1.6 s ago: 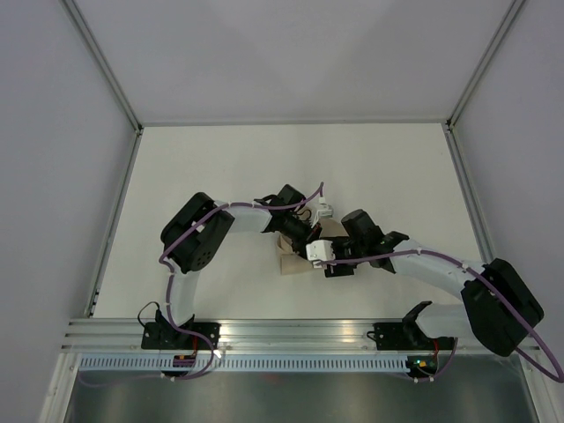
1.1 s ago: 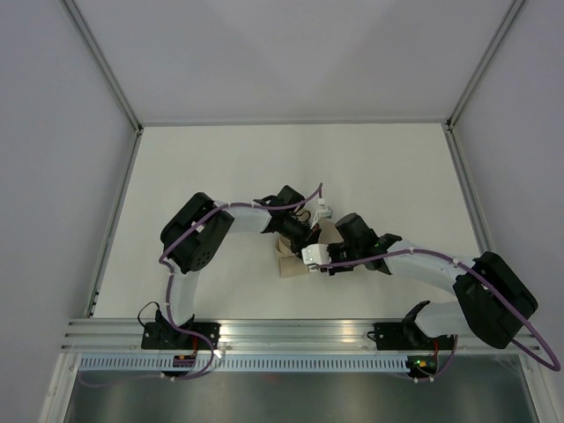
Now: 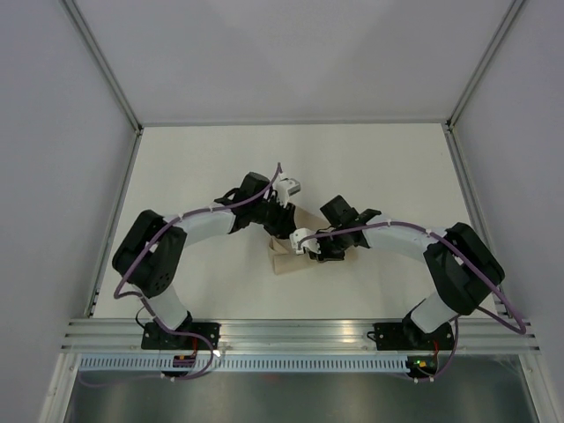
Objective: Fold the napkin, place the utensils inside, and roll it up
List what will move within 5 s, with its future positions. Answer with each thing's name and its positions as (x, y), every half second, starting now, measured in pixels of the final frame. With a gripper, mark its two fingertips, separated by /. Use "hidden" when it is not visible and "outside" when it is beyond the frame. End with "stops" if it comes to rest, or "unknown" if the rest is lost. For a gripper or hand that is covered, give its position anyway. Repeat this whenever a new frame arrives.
robot's left gripper: (293, 230)/(298, 235) (259, 185)/(267, 189) (285, 212)/(293, 221) (309, 244)/(314, 256) (309, 249)/(313, 261) (309, 246)/(314, 259) (311, 251)/(314, 258) stops
robot's right gripper: (319, 260)/(319, 258) (319, 257)/(319, 255) (318, 256)/(318, 255) (318, 256)/(318, 255) (318, 255)/(318, 254) (318, 255)/(318, 254) (318, 255)/(318, 254) (319, 255)/(320, 249) (319, 237)/(321, 227) (343, 217)/(348, 203) (342, 250)/(344, 228)

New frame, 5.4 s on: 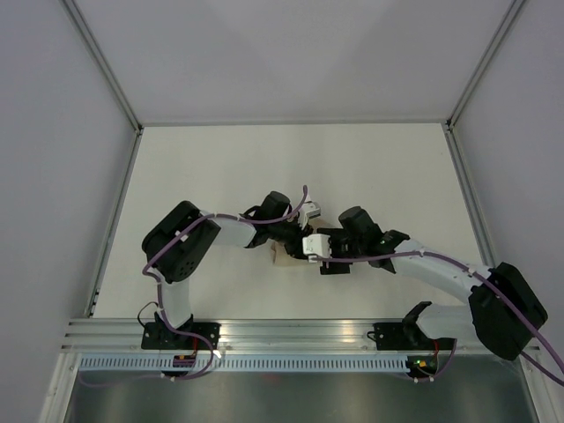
robot's left gripper: (315, 255)/(317, 259) (315, 257)/(317, 260) (312, 255)/(314, 258) (298, 224)/(303, 228) (260, 187)/(268, 190) (269, 204)/(277, 210) (299, 242)/(305, 253) (305, 250)/(310, 263) (310, 247)/(314, 260) (314, 252)/(314, 252) (318, 251)/(318, 251)
robot's right gripper: (325, 265)/(323, 242) (322, 264)/(320, 250) (318, 258)/(318, 253) (317, 261)/(316, 255) (317, 256)/(316, 252) (316, 255)/(316, 251) (316, 253)/(316, 251) (316, 252)/(316, 250) (316, 252)/(316, 250) (317, 252)/(317, 249) (320, 243)/(321, 231)

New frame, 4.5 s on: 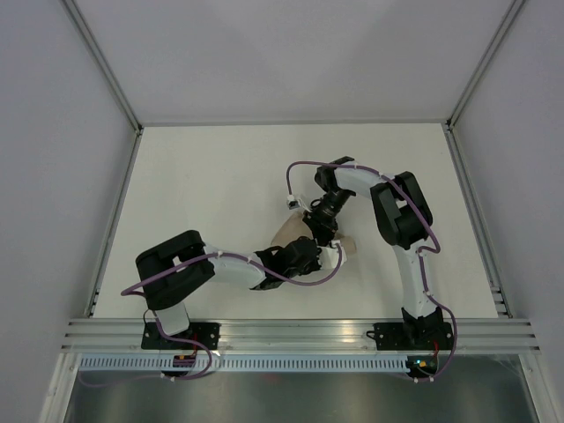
robot's left gripper: (315, 252)/(315, 252) (319, 251)/(319, 251) (319, 249)/(319, 249) (322, 247)/(322, 247) (324, 248)/(324, 248) (323, 248)/(324, 248) (312, 241)/(315, 244) (292, 229)/(297, 232) (276, 209)/(283, 213) (286, 208)/(295, 216) (310, 237)/(316, 250)
robot's right gripper: (317, 252)/(317, 248) (320, 241)/(322, 229) (344, 215)/(351, 202) (345, 246)/(349, 226) (330, 256)/(331, 235) (329, 250)/(329, 243) (325, 247)/(324, 243) (315, 242)/(314, 238) (322, 243)/(322, 239) stops

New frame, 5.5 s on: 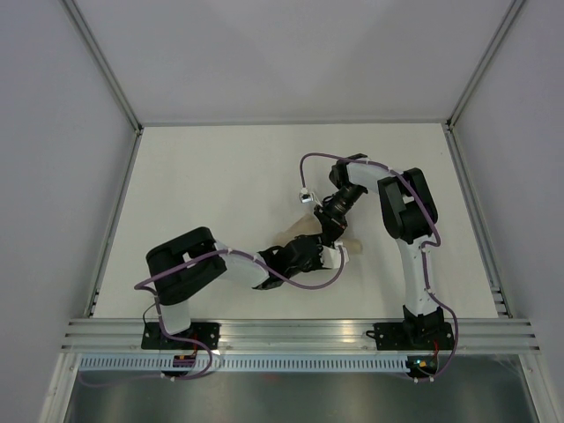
beige cloth napkin: (315, 236) (317, 238) (322, 241) (327, 245) (328, 246) (326, 246) (326, 246) (325, 245) (323, 244) (323, 243) (323, 239)
robot's left gripper: (316, 237)/(320, 252) (321, 243)/(322, 249) (327, 247)/(328, 252) (330, 249)/(331, 254) (330, 247)/(332, 251) (330, 247)/(332, 250) (330, 247)/(332, 250) (330, 247)/(331, 250) (321, 242)/(325, 246) (300, 228)/(306, 231) (275, 208)/(283, 212)
robot's right gripper: (325, 247)/(325, 246) (326, 248)/(326, 246) (332, 243)/(333, 234) (352, 209)/(359, 197) (360, 225)/(368, 209) (343, 261)/(345, 242) (334, 258)/(336, 241) (334, 249)/(334, 242) (330, 247)/(331, 242) (331, 246)/(331, 241) (330, 242)/(330, 238)

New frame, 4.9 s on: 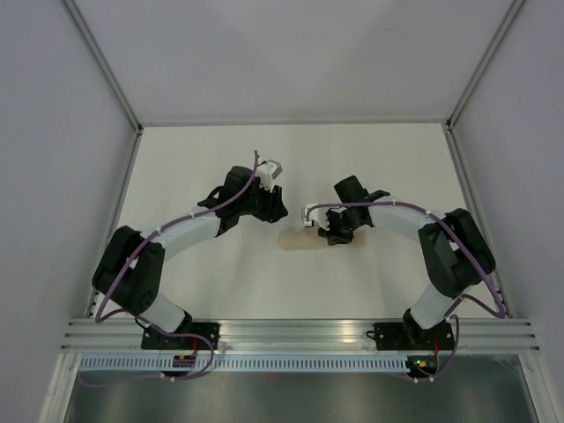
robot's left gripper: (279, 208)/(287, 212) (290, 219)/(299, 228) (317, 233)/(322, 245) (319, 232)/(324, 245) (324, 237)/(324, 237) (326, 236)/(326, 236) (326, 235)/(326, 235) (327, 235)/(327, 235) (329, 243)/(329, 243) (329, 246)/(329, 246) (322, 239)/(324, 244)
robot's right gripper: (330, 243)/(330, 239) (330, 240)/(329, 237) (329, 240)/(329, 237) (329, 240)/(329, 237) (330, 241)/(330, 234) (339, 218)/(344, 206) (373, 210)/(383, 196) (353, 248)/(358, 226) (338, 250)/(341, 228) (337, 251)/(338, 239) (334, 247)/(334, 240)

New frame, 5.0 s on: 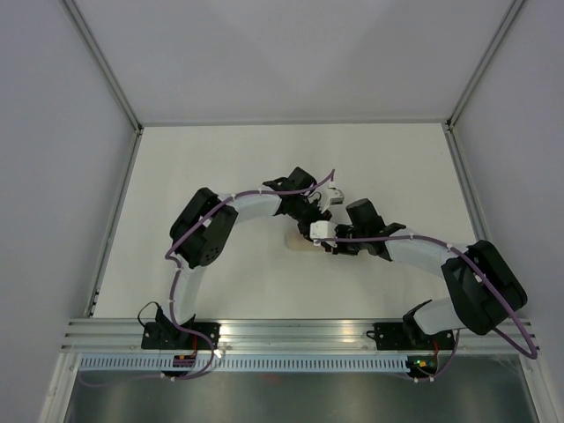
robot's left gripper: (323, 240)/(325, 244) (306, 223)/(311, 229) (276, 193)/(284, 196) (266, 207)/(275, 211) (302, 223)/(308, 233) (322, 233)/(325, 246) (322, 233)/(323, 246) (322, 233)/(322, 241) (323, 232)/(323, 238) (324, 228)/(325, 234) (331, 223)/(333, 229)
robot's right gripper: (334, 247)/(334, 240) (330, 244)/(330, 237) (328, 243)/(328, 237) (326, 241)/(327, 237) (326, 241)/(327, 237) (326, 242)/(327, 239) (326, 242)/(327, 239) (327, 241)/(327, 238) (332, 234)/(336, 226) (356, 207)/(364, 199) (368, 222)/(375, 218)

